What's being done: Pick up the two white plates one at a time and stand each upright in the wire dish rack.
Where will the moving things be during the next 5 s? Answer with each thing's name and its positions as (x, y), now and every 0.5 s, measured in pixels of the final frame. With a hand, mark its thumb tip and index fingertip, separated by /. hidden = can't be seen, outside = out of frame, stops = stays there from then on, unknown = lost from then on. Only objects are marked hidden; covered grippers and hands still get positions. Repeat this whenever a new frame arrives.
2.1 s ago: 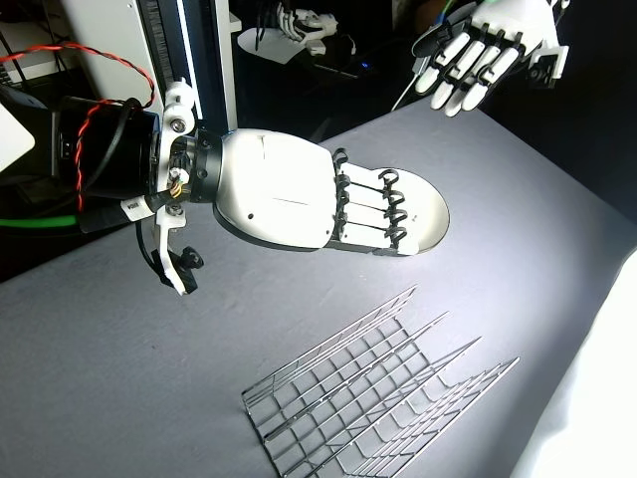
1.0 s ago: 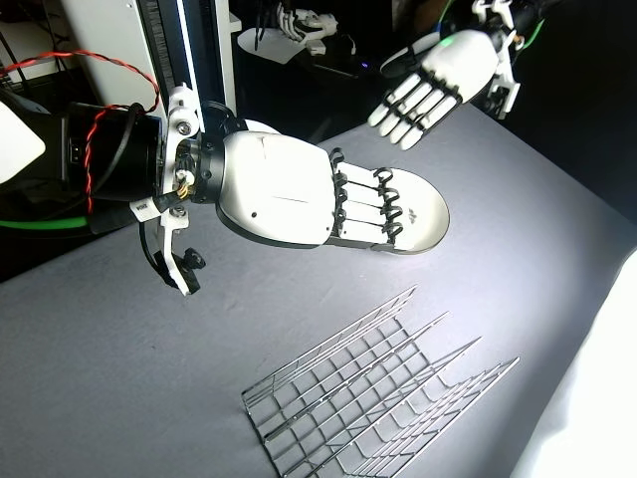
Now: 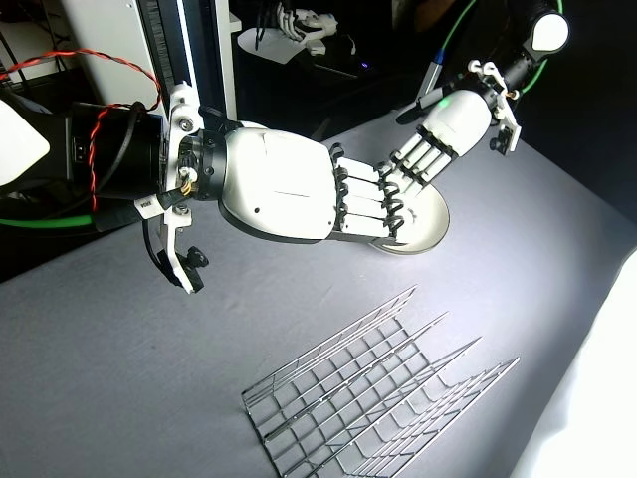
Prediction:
white plate with dark rim: (400, 211) (400, 211) (400, 211) (399, 211) (396, 212) (390, 214) (382, 218) stops
left robot hand: (292, 150)/(400, 174) (293, 148)/(402, 173) (292, 156)/(403, 171) (291, 164)/(404, 168) (285, 186)/(395, 174) (284, 214)/(388, 177) (299, 239)/(394, 170) (293, 234)/(390, 182) (293, 247)/(384, 201) (316, 256)/(390, 206) (336, 249)/(401, 210)
right robot hand: (397, 121)/(379, 176) (410, 131)/(396, 192) (409, 134)/(397, 194) (408, 136)/(397, 196) (401, 139)/(388, 199) (390, 144)/(378, 204) (381, 151)/(374, 212) stops

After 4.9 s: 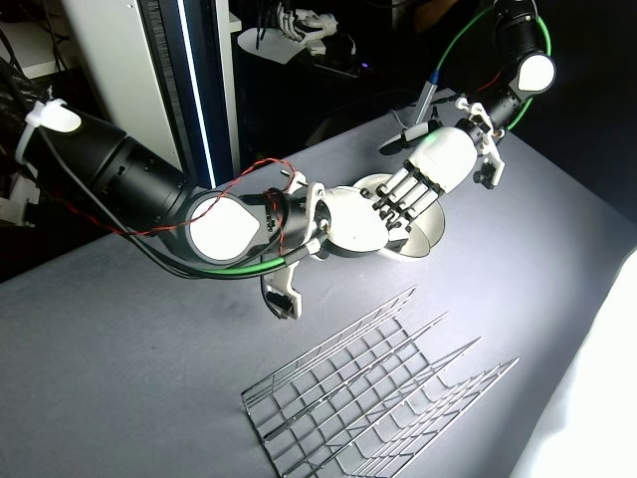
white plate with dark rim: (383, 219) (382, 219) (380, 215) (379, 212) (383, 206) (400, 192) (423, 193) (452, 219) (470, 259) (438, 309) (396, 368)
left robot hand: (332, 252)/(400, 211) (351, 238)/(405, 205) (361, 220)/(398, 196) (365, 211)/(400, 194) (374, 191)/(412, 183) (391, 165)/(432, 157) (413, 159)/(458, 151) (440, 179)/(489, 185) (458, 213)/(514, 232) (422, 266)/(472, 297) (377, 316)/(420, 365)
right robot hand: (380, 151)/(373, 213) (380, 151)/(374, 213) (389, 148)/(387, 202) (416, 124)/(424, 184) (434, 110)/(448, 171) (434, 104)/(453, 168) (440, 101)/(459, 168) (426, 111)/(448, 175) (418, 131)/(427, 191) (412, 141)/(417, 202) (409, 140)/(415, 204)

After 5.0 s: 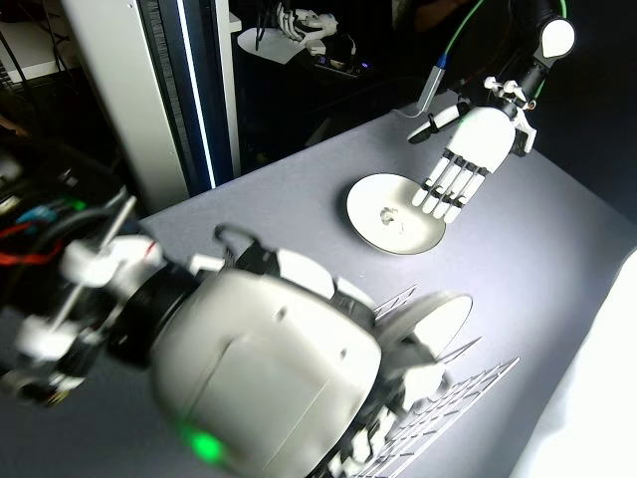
white plate with dark rim: (396, 368) (381, 376) (366, 383) (353, 390) (351, 395) stops
white plate with dark rim: (396, 213) (396, 213) (396, 213) (396, 213) (398, 211) (408, 210) stops
wire dish rack: (370, 397) (365, 395) (360, 392) stops
left robot hand: (377, 316)/(420, 365) (363, 334)/(405, 378) (348, 353)/(391, 391) (339, 352)/(400, 384) (352, 276)/(506, 295) (327, 217)/(470, 193) (313, 204)/(434, 174) (323, 212)/(426, 181) (338, 223)/(424, 189) (353, 230)/(425, 196) (365, 232)/(430, 200)

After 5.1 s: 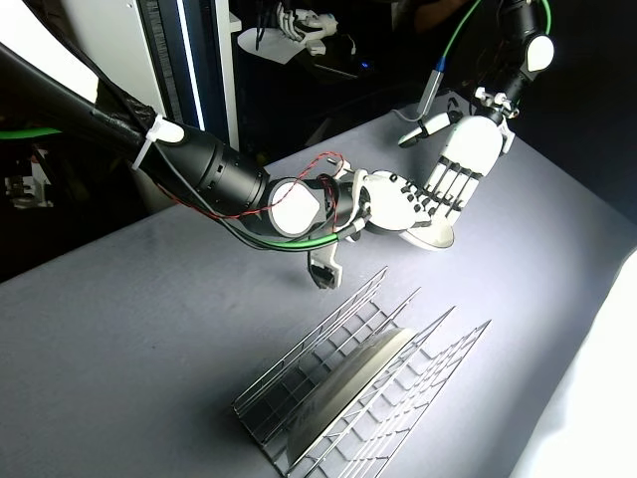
white plate with dark rim: (412, 211) (411, 213) (408, 208) (396, 204) (401, 180) (418, 159) (440, 169) (428, 190) (396, 206) (384, 230) (380, 254)
left robot hand: (369, 232)/(432, 201) (386, 221)/(428, 202) (390, 207)/(424, 193) (384, 191)/(415, 182) (392, 159)/(427, 148) (408, 128)/(448, 116) (424, 128)/(470, 121) (407, 144)/(459, 144) (373, 161)/(427, 162) (362, 184)/(418, 188) (360, 210)/(417, 218)
right robot hand: (399, 144)/(415, 209) (399, 143)/(415, 209) (398, 142)/(416, 206) (417, 125)/(437, 193) (427, 104)/(462, 167) (441, 84)/(482, 148) (449, 76)/(482, 148) (443, 80)/(477, 149) (439, 81)/(471, 147) stops

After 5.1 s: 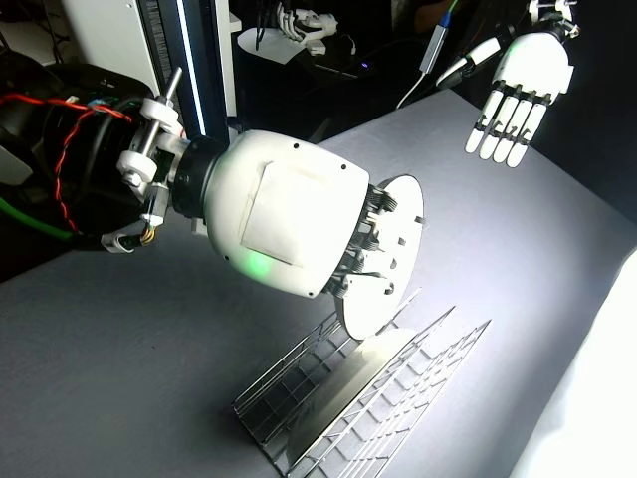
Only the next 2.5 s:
white plate with dark rim: (350, 396) (350, 397) (347, 399) (339, 405) (334, 408) (334, 408)
white plate with dark rim: (379, 257) (379, 280) (375, 293) (372, 298) (371, 304) (368, 304)
left robot hand: (360, 212)/(417, 221) (360, 245)/(416, 265) (352, 259)/(408, 283) (344, 259)/(412, 281) (331, 250)/(436, 262) (321, 234)/(460, 223)

